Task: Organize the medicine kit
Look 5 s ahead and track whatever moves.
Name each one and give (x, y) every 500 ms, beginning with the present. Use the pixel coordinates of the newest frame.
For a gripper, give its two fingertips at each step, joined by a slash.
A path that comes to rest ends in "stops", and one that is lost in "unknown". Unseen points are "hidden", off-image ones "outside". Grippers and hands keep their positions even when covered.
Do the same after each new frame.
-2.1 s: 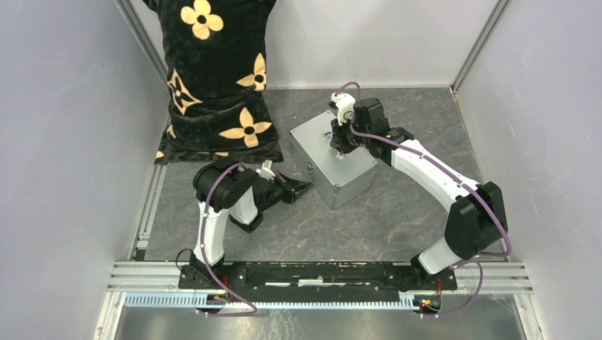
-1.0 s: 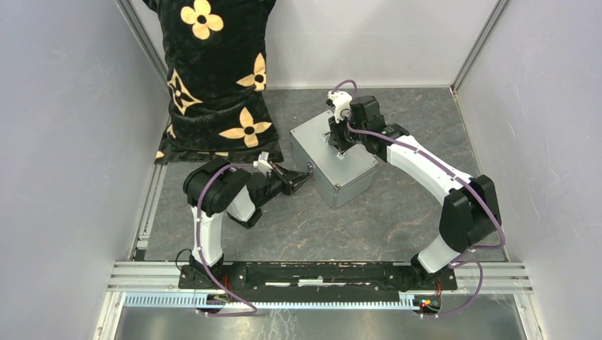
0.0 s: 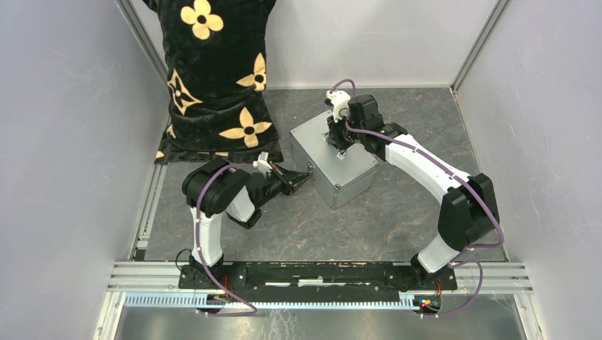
silver metal medicine case: (334, 159) (334, 159) (336, 158) (340, 156) (340, 156) (340, 156) (340, 156) (339, 155) (342, 151) (351, 143) (354, 142)
robot's left gripper: (311, 173)/(311, 173) (311, 171)/(311, 171) (307, 170)/(307, 170) (305, 170)/(305, 170) (306, 165)/(306, 165) (300, 173)/(300, 173) (300, 173)/(300, 173) (300, 168)/(300, 168) (301, 171)/(301, 171) (303, 170)/(303, 170) (316, 170)/(316, 170)
robot's right gripper: (329, 141)/(329, 141) (328, 141)/(329, 141) (332, 139)/(333, 138) (340, 136)/(341, 135) (341, 163)/(345, 160) (331, 199)/(335, 196) (325, 185)/(325, 185) (320, 173)/(320, 173) (325, 172)/(325, 172) (353, 170)/(353, 170) (349, 174)/(349, 174)

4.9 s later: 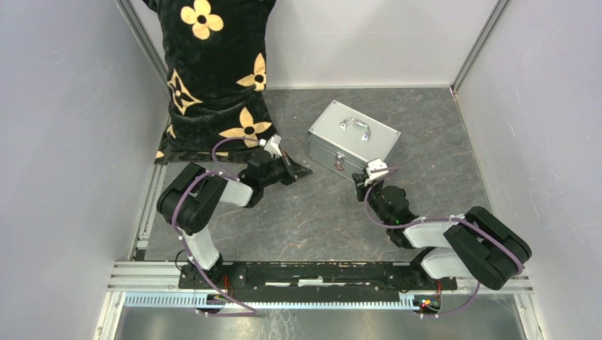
robot's left gripper: (312, 171)/(312, 171) (317, 170)/(317, 170) (319, 167)/(319, 167) stops
robot's right gripper: (352, 174)/(352, 174) (349, 167)/(349, 167) (345, 163)/(345, 163) (344, 163)/(344, 163) (341, 163)/(341, 163) (336, 163)/(336, 163) (347, 167)/(347, 167) (345, 161)/(345, 161) (340, 162)/(340, 162) (345, 167)/(350, 166) (339, 168)/(349, 164)

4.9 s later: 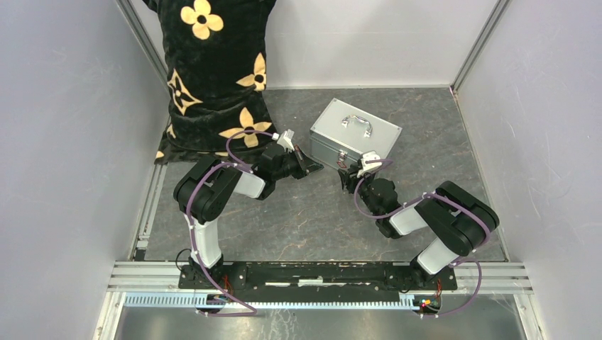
robot's left gripper: (323, 166)/(323, 166) (323, 166)/(323, 166) (323, 166)/(323, 166) (326, 167)/(326, 167) (339, 159)/(339, 159) (341, 162)/(341, 162) stops
robot's right gripper: (339, 168)/(350, 164) (336, 165)/(345, 160) (333, 166)/(339, 163) (333, 166)/(336, 164) (334, 164)/(337, 162) (336, 163)/(339, 161) (337, 159)/(341, 157) (339, 156)/(341, 155) (340, 155)/(342, 154) (342, 154)/(344, 153) (344, 151)/(346, 150)

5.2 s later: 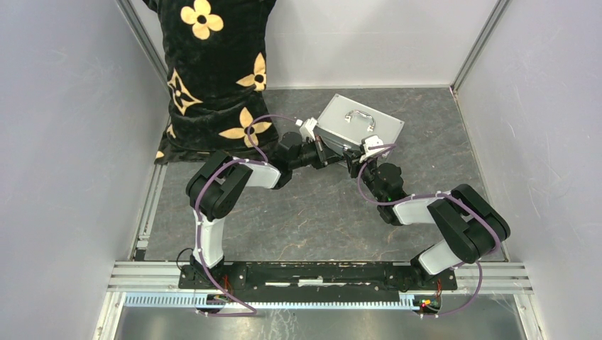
silver metal medicine case: (358, 136) (359, 136) (359, 136) (360, 137) (360, 137) (360, 138) (357, 143) (353, 146) (347, 154) (341, 161) (341, 161)
robot's left gripper: (345, 159)/(345, 159) (347, 158)/(347, 158) (348, 158)/(348, 158) (349, 159)/(349, 159) (349, 160)/(349, 160) (348, 159)/(348, 159) (346, 161)/(346, 161) (337, 158)/(337, 158) (306, 170)/(306, 170) (298, 160)/(298, 160) (247, 147)/(263, 144)
robot's right gripper: (344, 150)/(347, 149) (346, 149)/(348, 148) (357, 127)/(361, 126) (372, 100)/(379, 100) (386, 91)/(389, 92) (376, 111)/(378, 112) (378, 124)/(380, 124) (375, 129)/(376, 129) (371, 146)/(372, 147) (378, 152)/(380, 152) (391, 139)/(404, 139)

